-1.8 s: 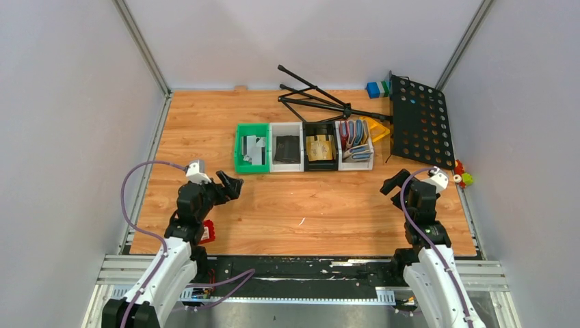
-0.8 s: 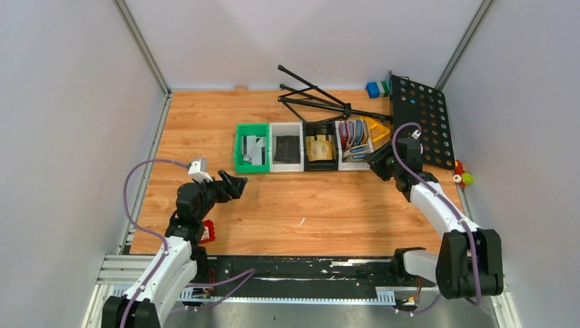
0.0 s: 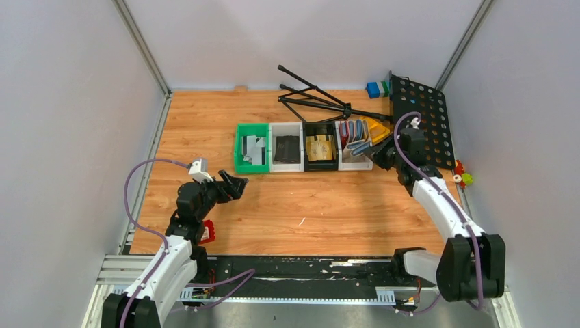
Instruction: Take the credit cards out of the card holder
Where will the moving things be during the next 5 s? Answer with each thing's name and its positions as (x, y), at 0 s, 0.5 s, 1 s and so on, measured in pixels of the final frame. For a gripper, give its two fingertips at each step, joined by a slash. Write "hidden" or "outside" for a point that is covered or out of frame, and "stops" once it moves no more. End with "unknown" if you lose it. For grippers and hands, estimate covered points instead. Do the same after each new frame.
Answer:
grey card holder: (361, 149) (350, 164) (314, 201) (310, 211) (319, 212) (320, 209) (319, 205) (327, 202) (331, 205) (328, 203) (324, 200)
robot's left gripper: (228, 182)/(245, 178) (234, 182)/(250, 179) (241, 181)/(256, 182) (250, 192)/(265, 193) (265, 198)/(278, 202) (292, 214)/(297, 215) (302, 215)/(302, 215) (298, 210)/(303, 213) (308, 206)/(316, 213) (313, 206)/(316, 207) (313, 207)/(314, 207)
robot's right gripper: (365, 150)/(366, 150) (356, 160)/(357, 160) (315, 199)/(326, 192) (314, 201)/(331, 194) (334, 203)/(352, 203) (333, 209)/(343, 211) (332, 207)/(333, 207) (336, 192)/(338, 192) (350, 196)/(364, 200) (341, 200)/(348, 203) (334, 199)/(336, 200)

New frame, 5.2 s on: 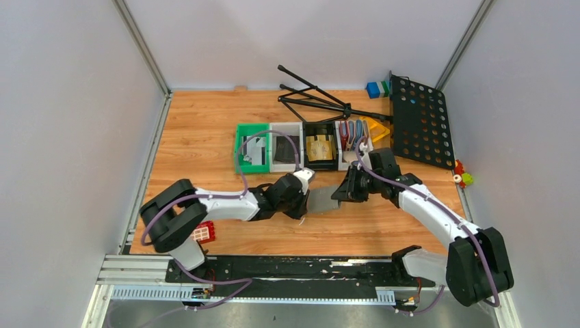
grey card holder: (323, 199) (328, 196) (324, 198) (324, 201) (320, 207) (318, 213) (311, 214) (308, 212) (308, 212) (308, 210) (311, 206)
robot's left gripper: (305, 210)/(307, 211) (298, 194)/(312, 216) (316, 195)/(321, 206) (319, 205)/(319, 205) (319, 210)/(319, 210) (318, 213)/(318, 213) (310, 214)/(310, 214) (307, 212)/(307, 212) (309, 212)/(309, 212) (307, 210)/(307, 210) (308, 207)/(308, 207)
robot's right gripper: (333, 196)/(335, 197) (338, 193)/(341, 195) (331, 196)/(333, 198) (332, 182)/(347, 196) (330, 205)/(345, 208) (323, 209)/(334, 208) (323, 212)/(333, 212) (320, 210)/(331, 209) (312, 217)/(325, 215) (316, 212)/(328, 212) (332, 209)/(344, 208)

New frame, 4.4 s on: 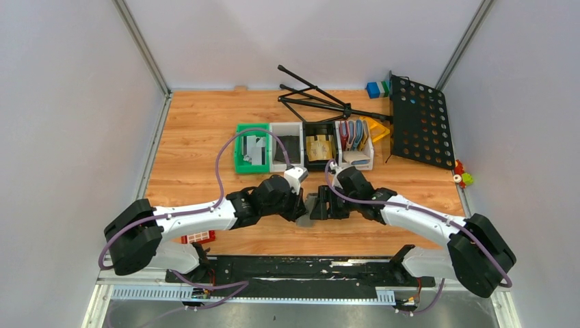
robot's left gripper: (308, 211)/(308, 211) (308, 206)/(308, 206) (309, 213)/(309, 213) (308, 212)/(308, 212) (295, 212)/(312, 217) (288, 210)/(307, 218) (294, 210)/(305, 215) (277, 205)/(283, 206) (268, 206)/(280, 210) (278, 197)/(294, 206) (282, 198)/(302, 211)
robot's right gripper: (312, 215)/(324, 215) (337, 212)/(347, 212) (322, 211)/(342, 205) (326, 212)/(326, 212) (321, 217)/(322, 217) (319, 217)/(320, 217) (319, 217)/(320, 217) (323, 216)/(324, 216) (319, 210)/(319, 210) stops

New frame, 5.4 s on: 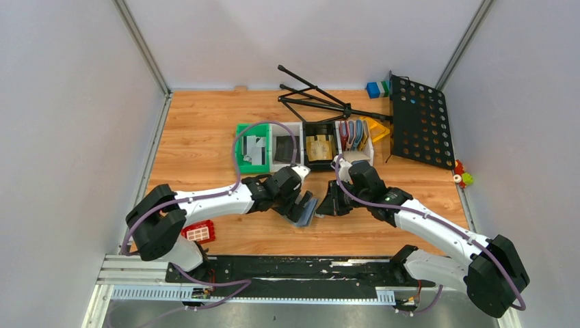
robot's left gripper: (280, 202)/(300, 214) (278, 201)/(288, 206) (280, 202)/(285, 204) (287, 200)/(291, 202) (288, 201)/(291, 203) (283, 206)/(286, 207) (273, 212)/(280, 214) (265, 202)/(285, 209) (275, 203)/(293, 208) (280, 206)/(288, 208) (293, 212)/(293, 212)
robot's right gripper: (317, 211)/(318, 210) (319, 213)/(320, 212) (320, 213)/(321, 213) (314, 219)/(334, 219) (312, 215)/(327, 219) (316, 210)/(321, 212) (313, 209)/(315, 210) (312, 206)/(314, 206) (308, 206)/(310, 206) (310, 208)/(313, 208) (312, 210)/(314, 210)

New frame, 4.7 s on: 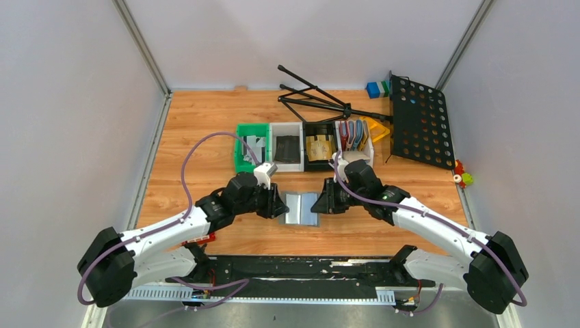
robot's right gripper: (312, 209)/(314, 209) (312, 210)/(314, 210) (309, 208)/(312, 208) (308, 208)/(310, 207) (304, 208)/(306, 208) (304, 207)/(307, 206) (302, 208)/(305, 207) (298, 209)/(305, 207) (299, 209)/(303, 208) (296, 211)/(312, 209) (285, 215)/(307, 210)

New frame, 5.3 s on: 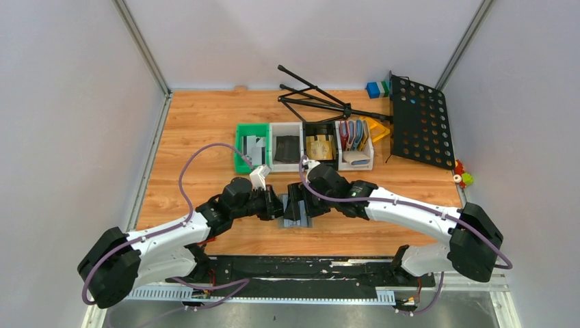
robot's right gripper: (285, 215)/(306, 210) (291, 213)/(306, 210) (300, 210)/(308, 209) (305, 211)/(310, 210) (297, 212)/(300, 211) (302, 212)/(303, 212) (307, 213)/(309, 213) (307, 214)/(309, 213) (303, 214)/(305, 213) (299, 215)/(301, 215) (300, 218)/(302, 218)

